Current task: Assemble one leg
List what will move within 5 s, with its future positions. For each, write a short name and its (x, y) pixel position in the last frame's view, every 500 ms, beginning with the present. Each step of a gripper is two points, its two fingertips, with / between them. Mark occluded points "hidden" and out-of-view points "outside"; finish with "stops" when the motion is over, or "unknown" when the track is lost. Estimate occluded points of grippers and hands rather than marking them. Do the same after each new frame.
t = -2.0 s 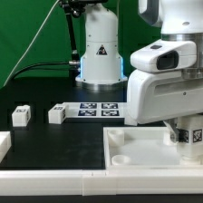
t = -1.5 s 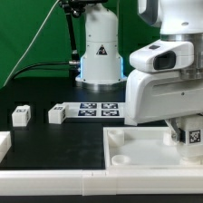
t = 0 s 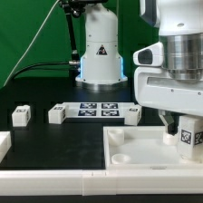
gripper: (174, 135)/outside (167, 142)/outside (174, 144)/outside (182, 142)/(195, 138) (182, 141)/(199, 139) (180, 140)/(197, 142) (179, 139)/(197, 144) (170, 135)/outside (173, 138)/outside (177, 139)/(201, 132) (183, 138)/(197, 134)

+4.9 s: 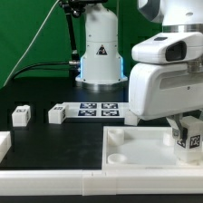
white table leg with tags: (189, 140) (192, 140) (192, 141) (192, 142) (193, 142) (193, 142) (193, 142) (191, 142) (192, 141) stops
gripper: (183, 138)/(197, 134) (181, 136)/(201, 136) (184, 135)/(200, 140) (183, 133)/outside (177, 133)/outside (172, 137)/outside (173, 138)/outside (182, 137)/(199, 134) (182, 134)/(201, 136) (186, 132)/(200, 138) (182, 131)/outside

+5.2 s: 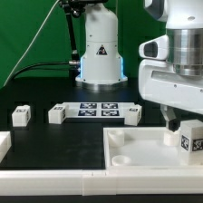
white table leg with tags: (192, 142) (192, 142) (191, 142) (187, 142) (189, 142) (192, 143) stops
white square tabletop with corner sockets: (151, 150) (151, 150) (150, 150) (147, 149) (148, 150) (151, 150) stops
gripper: (178, 130)/outside (166, 135)/outside (167, 138)/outside (178, 137)/(195, 136) (182, 135)/(201, 137) (184, 135)/(199, 140) (181, 133)/outside (175, 134)/outside (171, 138)/outside (174, 138)/outside (182, 137)/(199, 136)

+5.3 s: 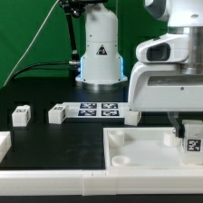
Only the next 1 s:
white table leg with tags: (193, 143) (184, 142) (180, 142)
white square tabletop with corner sockets: (151, 150) (146, 148) (144, 149)
gripper: (183, 136)/(201, 137) (176, 135)/(195, 138) (167, 133)/(189, 139)

